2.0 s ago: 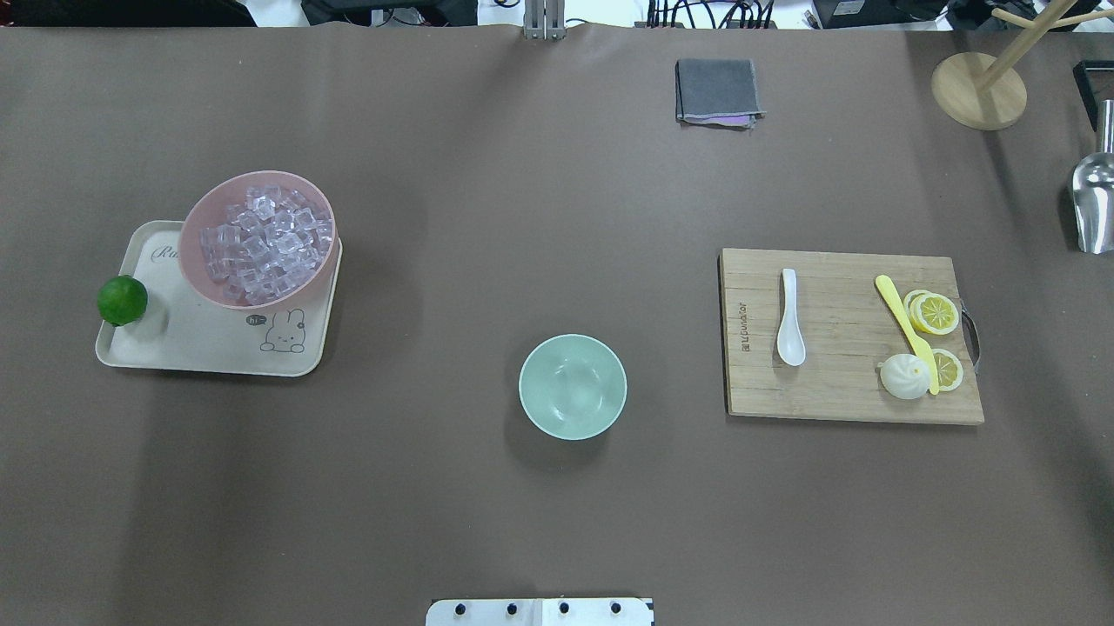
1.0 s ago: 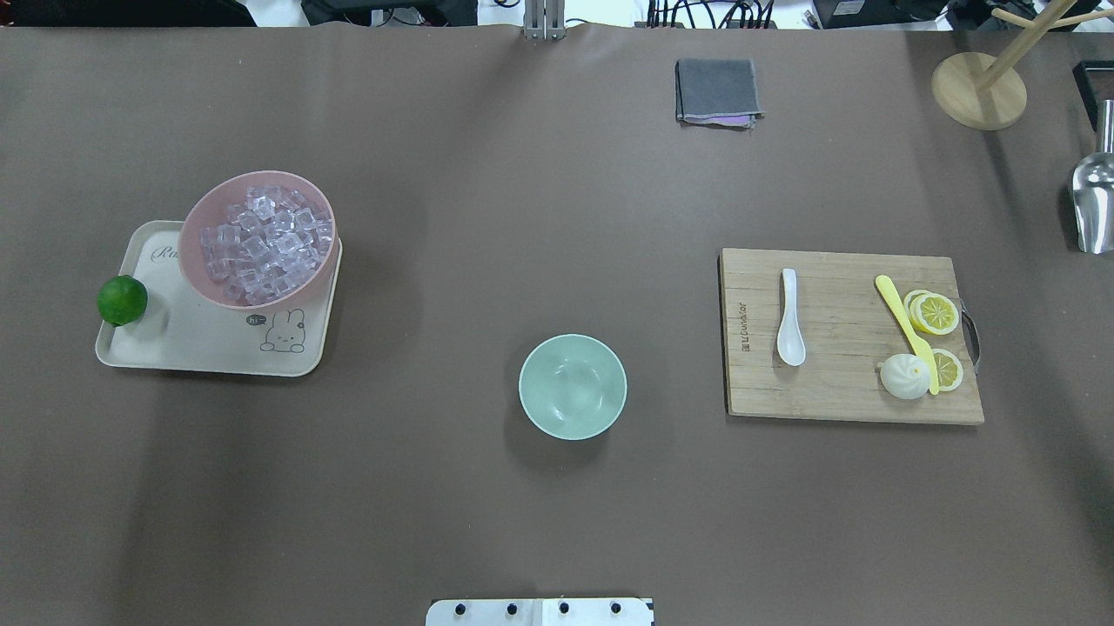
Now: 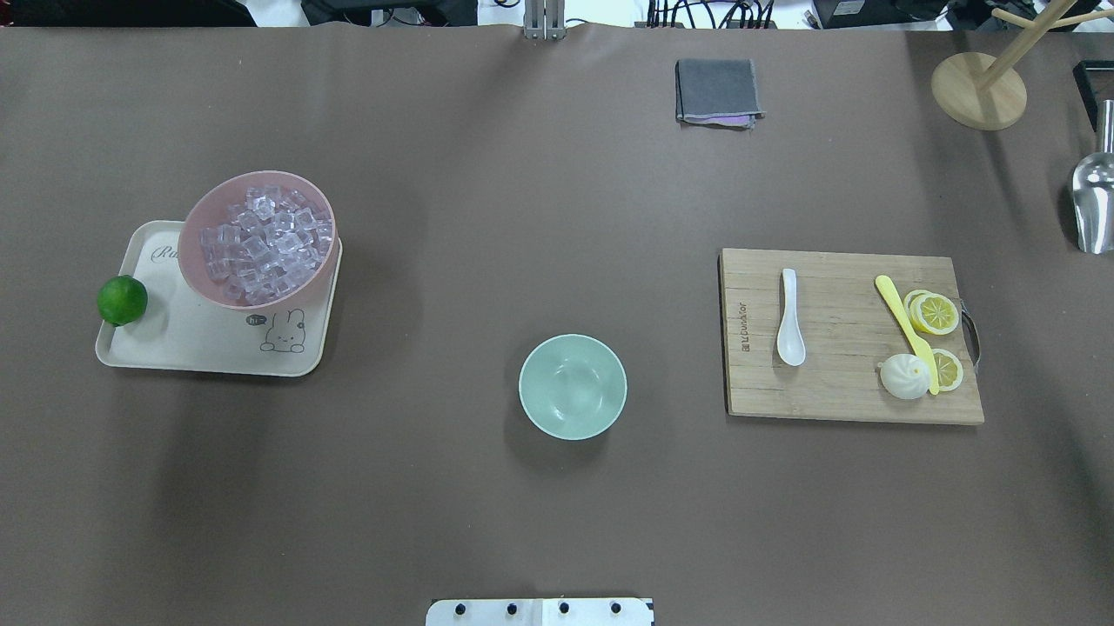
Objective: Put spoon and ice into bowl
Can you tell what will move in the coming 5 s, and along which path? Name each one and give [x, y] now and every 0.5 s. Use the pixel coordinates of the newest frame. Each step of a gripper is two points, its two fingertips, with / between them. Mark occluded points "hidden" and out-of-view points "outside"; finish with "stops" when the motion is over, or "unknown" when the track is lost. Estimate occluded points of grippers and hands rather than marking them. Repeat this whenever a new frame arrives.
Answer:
clear ice cube: [292, 249] [292, 249] [292, 249] [292, 249] [292, 249] [292, 249] [292, 249] [292, 249] [292, 249] [341, 250] [446, 271]
robot's left gripper: outside outside [138, 177]/[189, 201] [204, 209]/[256, 236] [244, 213]/[289, 236] [266, 221]/[304, 241] [272, 228]/[301, 243] [276, 235]/[300, 248] [286, 240]/[298, 247] [316, 222]/[330, 226] [431, 265]/[446, 266]
robot's right gripper: outside [1005, 220]/[1069, 196] [897, 232]/[965, 216] [880, 238]/[948, 224] stops

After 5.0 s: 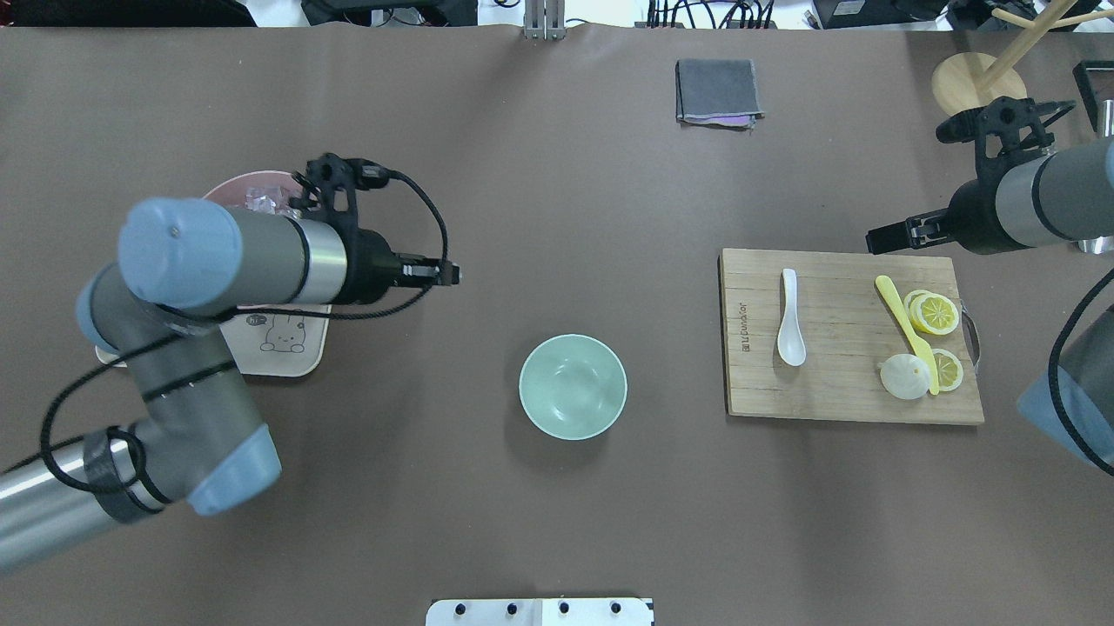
clear ice cube: [454, 273] [526, 352] [561, 390] [564, 409] stops
robot's left gripper: [440, 273]/[455, 275] [529, 359]/[544, 361] [548, 386]/[565, 386] [508, 384]/[566, 387] [391, 309]/[460, 315] [272, 240]/[343, 253] outside/[44, 188] outside outside stops
robot's right gripper: [873, 243]/[940, 228] [869, 245]/[937, 229] [860, 249]/[926, 234] [829, 252]/[896, 247] [824, 259]/[892, 257] [822, 266]/[889, 265] [800, 281]/[866, 281] [775, 286]/[838, 287] [783, 297]/[829, 297] [784, 306]/[813, 306] [781, 309]/[805, 310]

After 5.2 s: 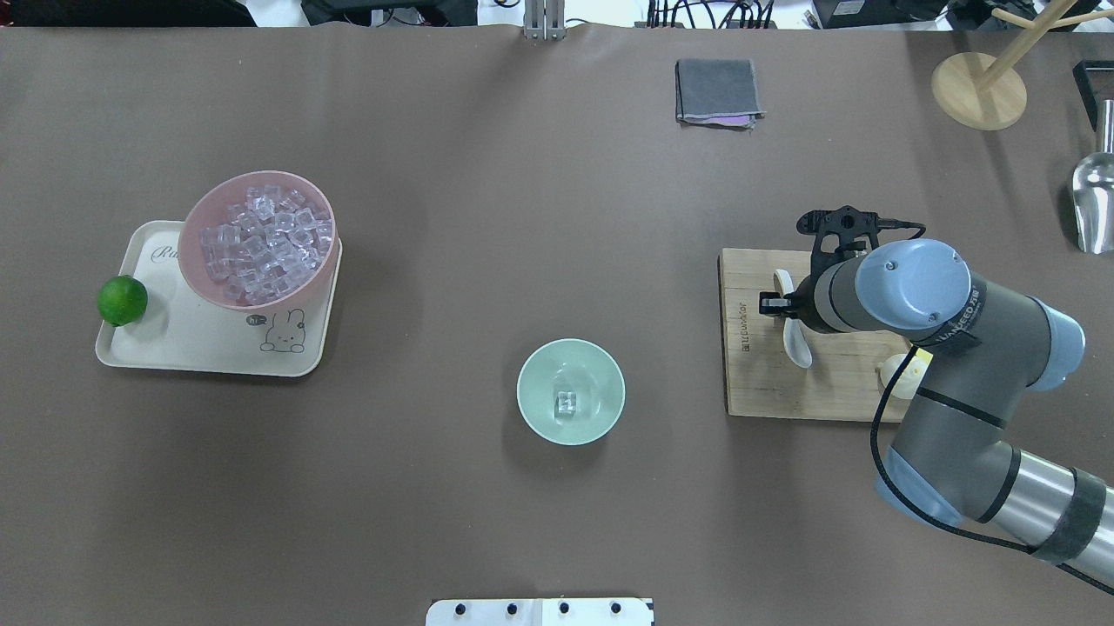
white ceramic spoon: [792, 323] [767, 319] [673, 351] [614, 383] hidden [588, 376] stops
robot's right gripper: [783, 310]/[798, 310] [762, 304]/[775, 305] [673, 330]/[686, 333] [602, 366]/[615, 371] [586, 350]/[598, 355] [596, 336]/[616, 342] [588, 303]/[650, 316] [684, 246]/[760, 244] [903, 187]/[979, 164] outside outside

